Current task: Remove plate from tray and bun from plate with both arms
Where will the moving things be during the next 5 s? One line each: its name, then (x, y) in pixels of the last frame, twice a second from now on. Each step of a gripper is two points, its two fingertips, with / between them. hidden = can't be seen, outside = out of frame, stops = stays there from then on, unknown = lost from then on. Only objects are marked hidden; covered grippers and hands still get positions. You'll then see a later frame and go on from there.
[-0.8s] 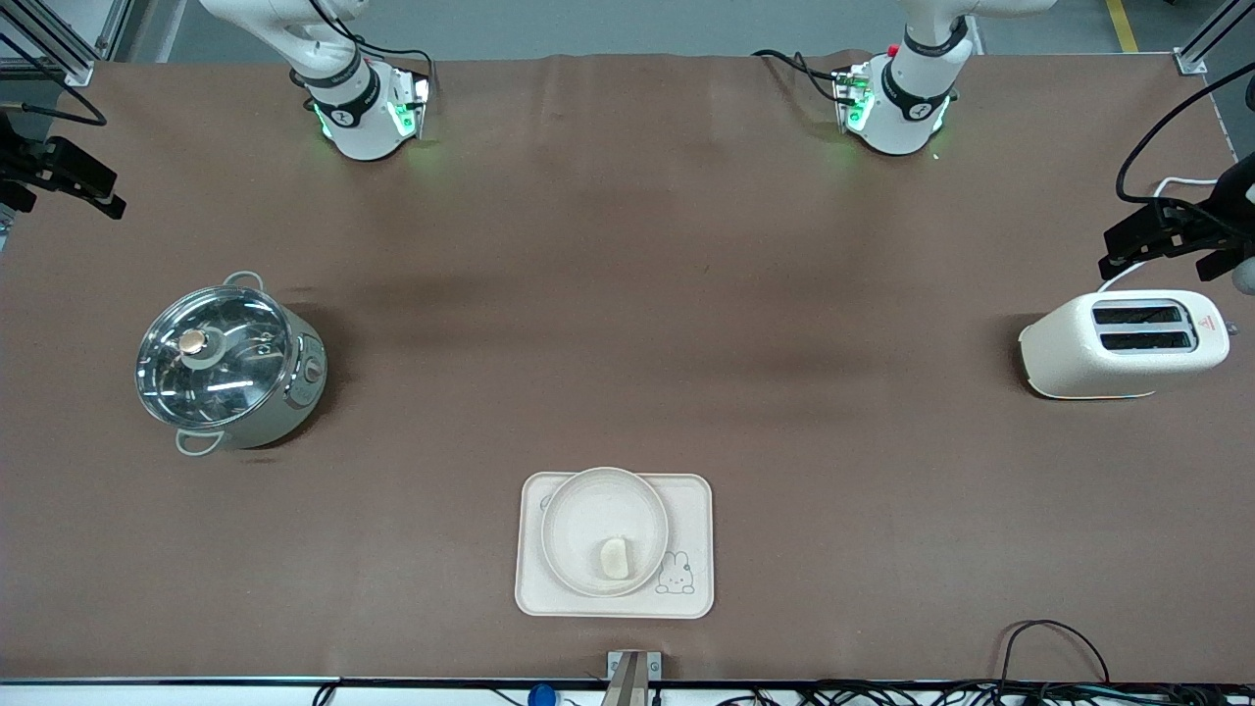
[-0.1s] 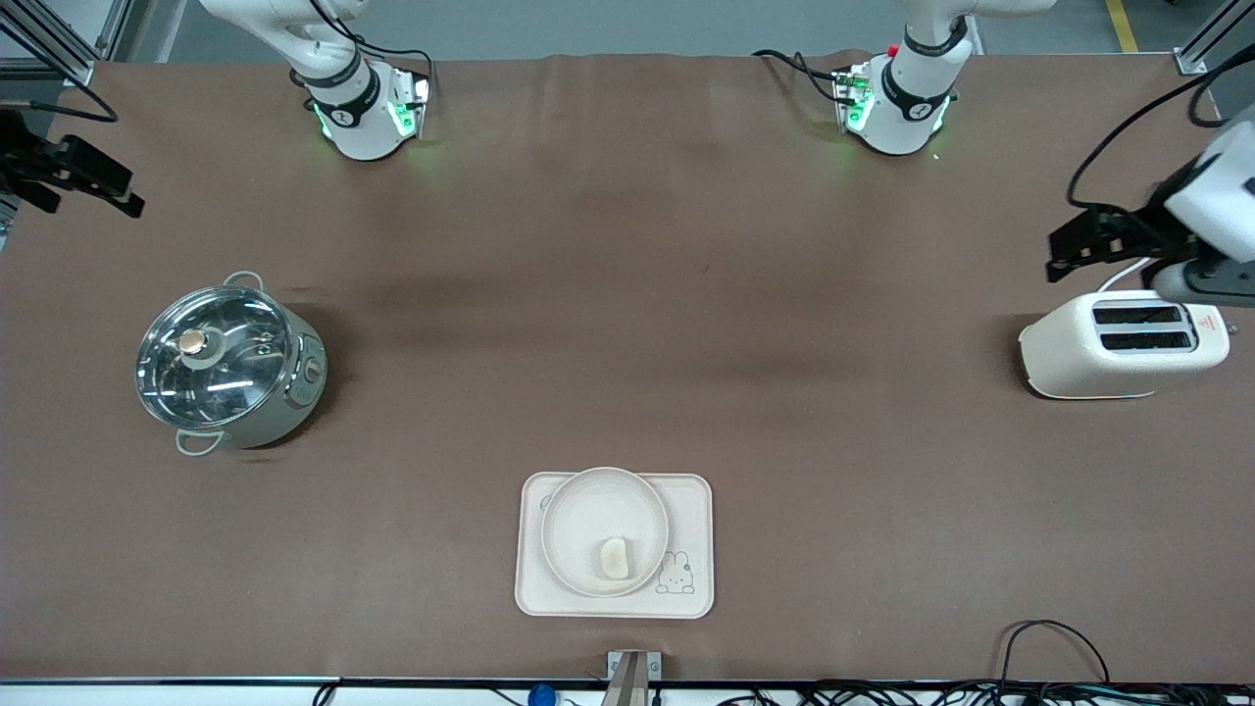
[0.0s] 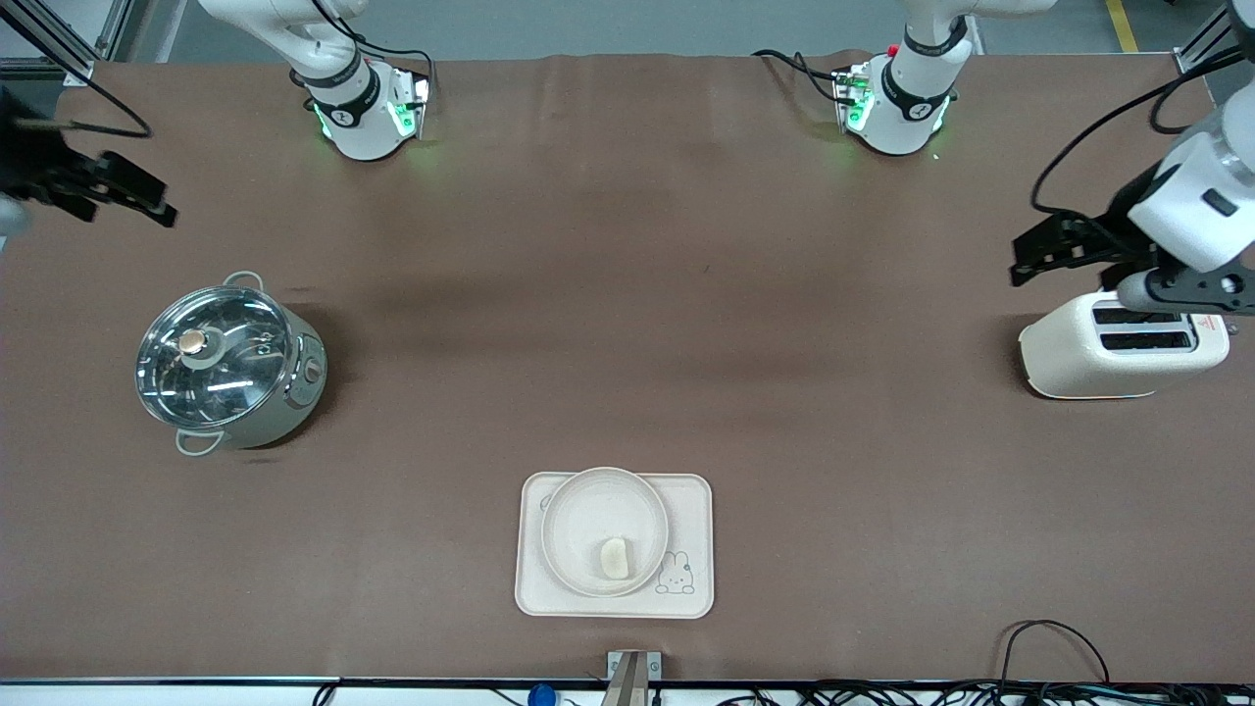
round cream plate: (604, 531) (604, 531) (604, 531) (604, 531) (604, 531) (607, 542) (614, 519) (624, 433) (624, 404) stops
small pale bun: (616, 559) (616, 559) (616, 559) (616, 559) (616, 559) (616, 572) (622, 551) (637, 460) (637, 428) (637, 428) hidden
robot's left gripper: (1014, 280)/(1096, 284) (854, 355)/(924, 348) (765, 467)/(820, 452) (726, 462)/(782, 447) (726, 464)/(784, 449) (728, 464)/(784, 449) (731, 465)/(788, 451) (736, 468)/(793, 453) (734, 467)/(791, 452) (666, 433)/(721, 416) (626, 426)/(677, 413)
robot's right gripper: (100, 217)/(174, 222) (262, 339)/(316, 348) (413, 449)/(453, 468) (515, 508)/(553, 529) (540, 519)/(572, 532) (560, 531)/(564, 532) (558, 520)/(561, 522) (571, 423)/(574, 423) (564, 397)/(577, 398) (548, 398)/(587, 402) (480, 395)/(524, 400)

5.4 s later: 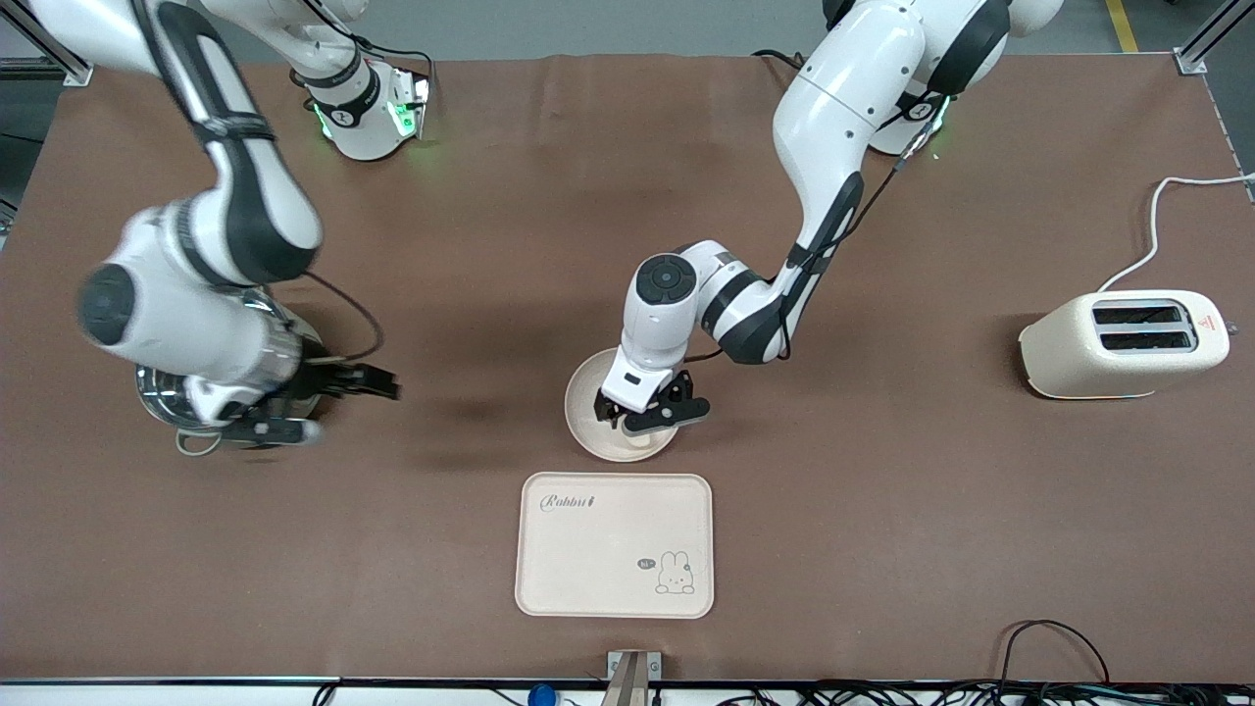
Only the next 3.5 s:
robot's left gripper: (613, 424)/(664, 413) (621, 436)/(666, 425) (629, 429)/(639, 426) (727, 460)/(733, 459) (843, 489)/(855, 490) (865, 487)/(922, 488) (961, 352)/(1041, 352) (1090, 291)/(1182, 299)
robot's right gripper: (338, 391)/(391, 392) (160, 352)/(228, 351) (47, 279)/(128, 282) (44, 272)/(126, 275) (35, 265)/(118, 269) stops

